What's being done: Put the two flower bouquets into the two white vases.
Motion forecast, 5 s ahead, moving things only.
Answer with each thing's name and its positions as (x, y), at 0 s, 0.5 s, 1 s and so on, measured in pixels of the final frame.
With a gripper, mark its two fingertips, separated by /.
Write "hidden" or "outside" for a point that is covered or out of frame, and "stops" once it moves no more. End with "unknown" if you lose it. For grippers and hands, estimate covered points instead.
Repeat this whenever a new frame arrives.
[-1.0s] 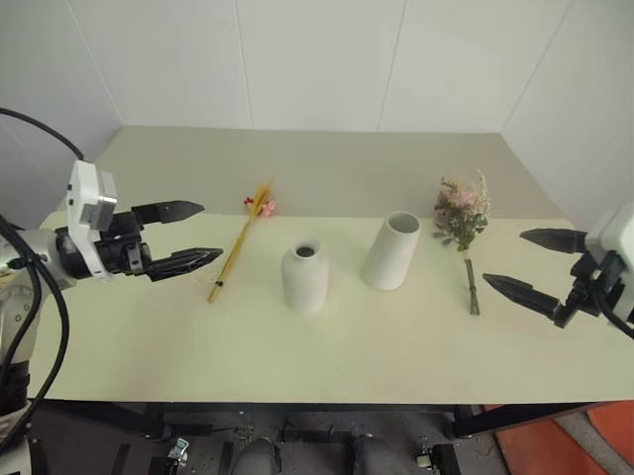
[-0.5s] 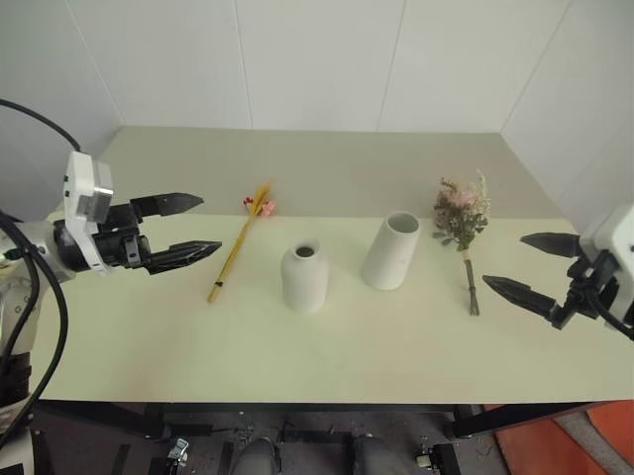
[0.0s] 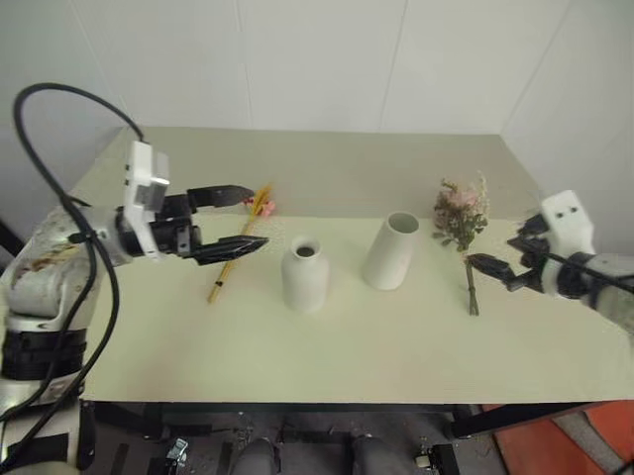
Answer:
pink rose bouquet with greenery: (464, 228) (457, 226) (453, 228) (503, 75) (469, 60) (440, 92) (411, 129) (391, 152) stops
yellow wheat bouquet with pink flowers: (244, 236) (236, 238) (236, 238) (233, 238) (237, 237) (239, 236) (242, 236) (241, 236) (244, 236) (252, 223) (243, 54)
left gripper: (255, 193)/(269, 239) (301, 192)/(311, 241) (297, 199)/(309, 250) (279, 190)/(293, 237) (247, 199)/(265, 242) (240, 213)/(259, 244) (239, 230)/(259, 243) (238, 239)/(261, 242) (238, 244)/(254, 248) (249, 233)/(256, 250) (246, 34)/(252, 35)
right gripper: (506, 241)/(467, 257) (460, 215)/(444, 252) (458, 210)/(453, 245) (492, 126)/(485, 131) (453, 102)/(445, 103) (433, 146)/(419, 155) (427, 200)/(402, 221) (419, 254)/(393, 294) (427, 271)/(404, 316) (445, 267)/(420, 310) (451, 267)/(422, 308)

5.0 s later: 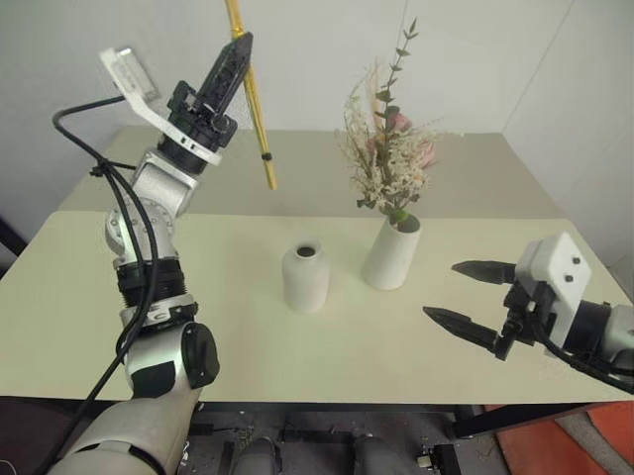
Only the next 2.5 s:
yellow wheat bouquet with pink flowers: (243, 54) (308, 99) (332, 106) (364, 121) (313, 174) (299, 172)
left gripper: (246, 34)/(252, 35) (314, 114)/(320, 116) (315, 165)/(318, 173) (299, 206)/(305, 227) (240, 221)/(247, 246) (190, 228)/(204, 253)
right gripper: (451, 267)/(422, 308) (454, 265)/(421, 306) (456, 263)/(423, 304) (458, 260)/(425, 302) (475, 261)/(442, 303) (495, 267)/(464, 310)

